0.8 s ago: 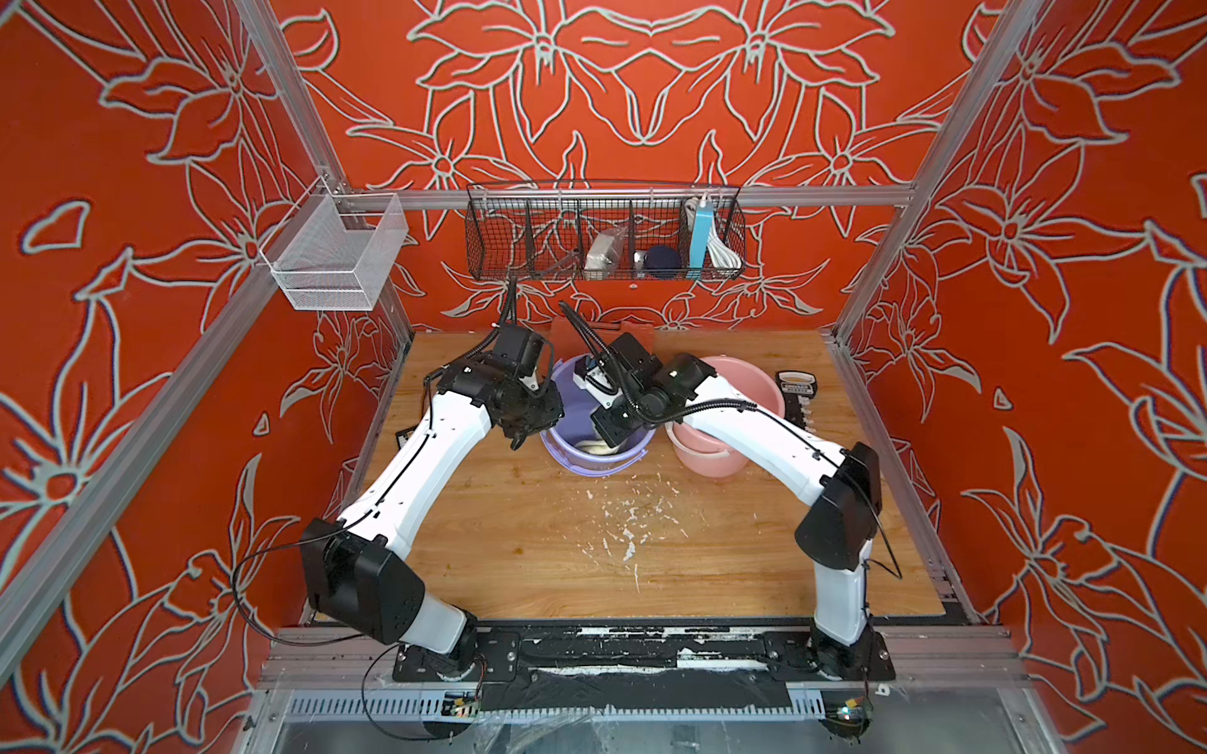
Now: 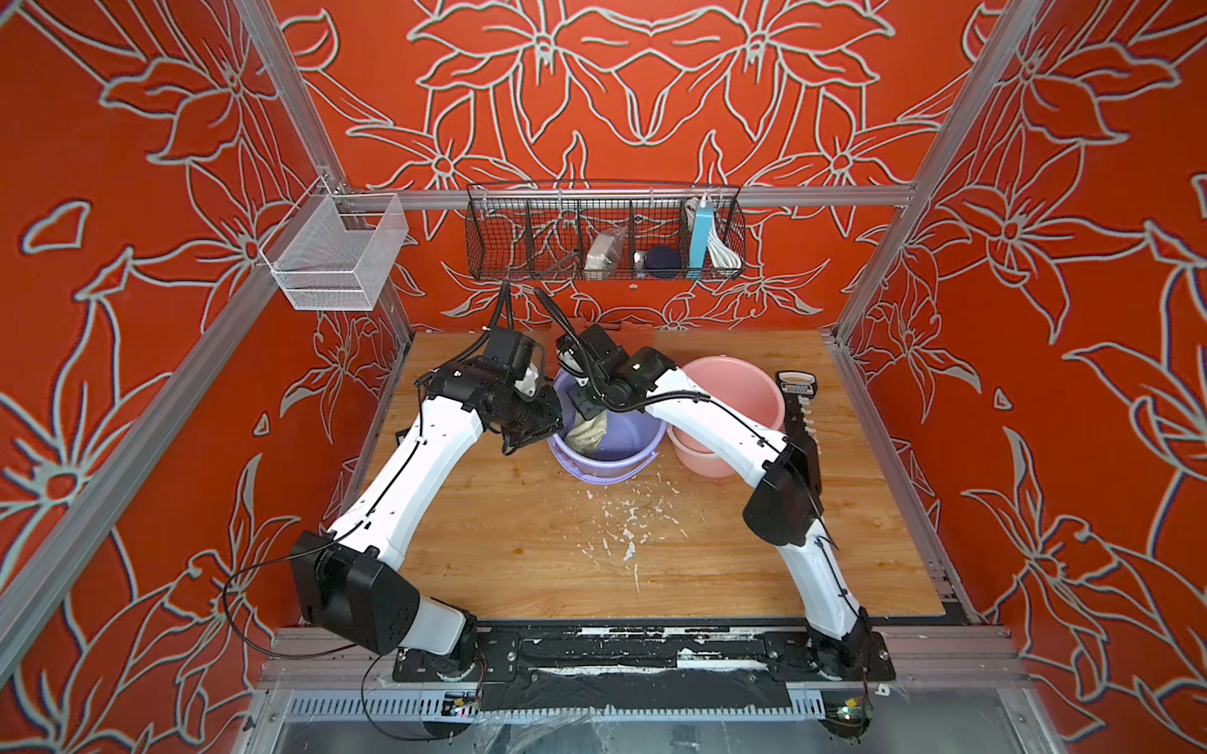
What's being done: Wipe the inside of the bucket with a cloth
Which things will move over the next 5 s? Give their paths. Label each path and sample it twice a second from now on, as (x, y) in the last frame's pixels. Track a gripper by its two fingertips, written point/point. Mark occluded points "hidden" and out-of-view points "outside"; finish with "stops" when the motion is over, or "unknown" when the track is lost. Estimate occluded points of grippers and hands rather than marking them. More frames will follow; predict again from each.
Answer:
beige cloth: (588, 432) (606, 428) (613, 431) (602, 441) (590, 438) (601, 434) (611, 430) (687, 470) (771, 507) (792, 517) (788, 524)
robot's left gripper: (560, 430)/(563, 429) (558, 421)/(560, 420) (567, 421)/(570, 420) (553, 417)/(556, 416) (547, 416)/(549, 415) (553, 424)/(555, 424) (547, 421)/(550, 420) (543, 410)/(546, 409) (556, 421)/(559, 420) (564, 430)/(566, 429) (554, 443)/(582, 425)
robot's right gripper: (586, 394)/(587, 392) (612, 380)/(613, 379) (633, 383)/(634, 382) (598, 440)/(600, 439) (611, 434)/(612, 432) (614, 373)/(615, 371) (637, 408)/(638, 407) (684, 445)/(686, 444) (799, 469)/(802, 469) (801, 502)/(803, 503) (794, 505)/(797, 506)

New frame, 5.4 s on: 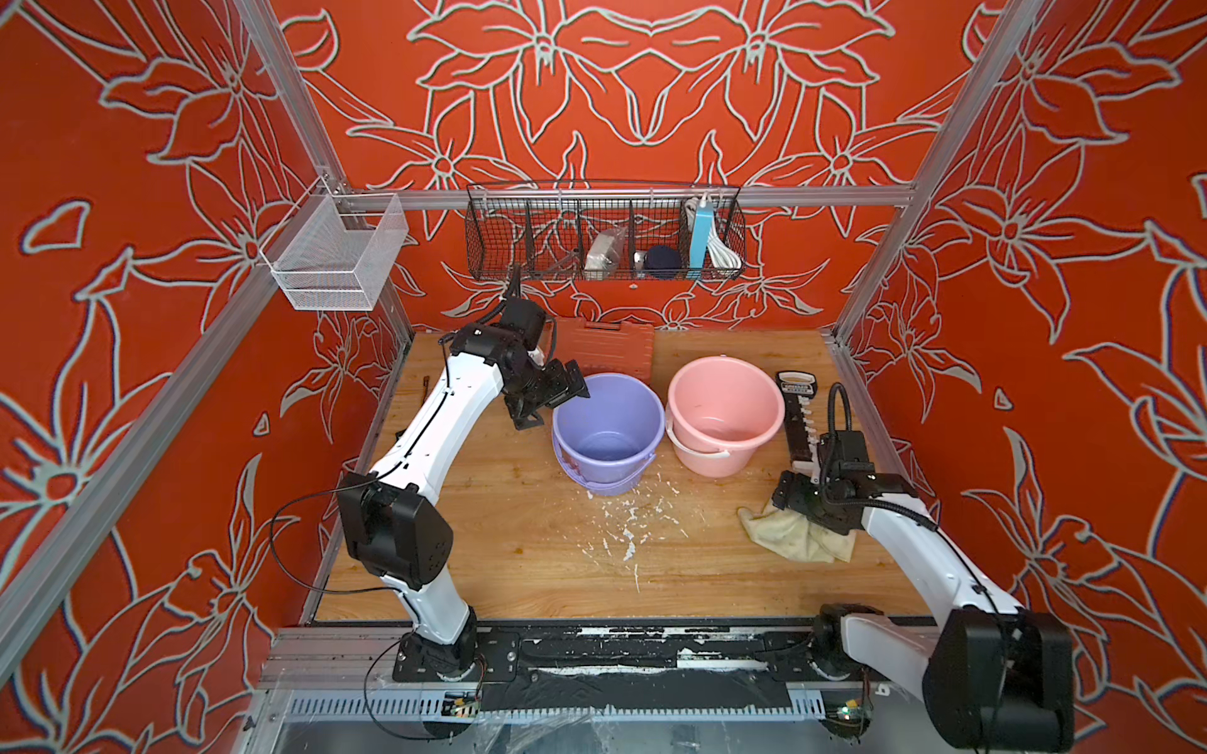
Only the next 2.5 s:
robot's left gripper: (545, 420)/(586, 395) (471, 416)/(512, 388) (441, 432)/(486, 416) (458, 464)/(501, 455) (471, 448)/(514, 445) (473, 447)/(517, 445)
robot's right gripper: (774, 496)/(817, 515) (795, 436)/(844, 456) (790, 402)/(838, 417) (792, 431)/(841, 443) (785, 453)/(834, 459) (779, 435)/(826, 440)

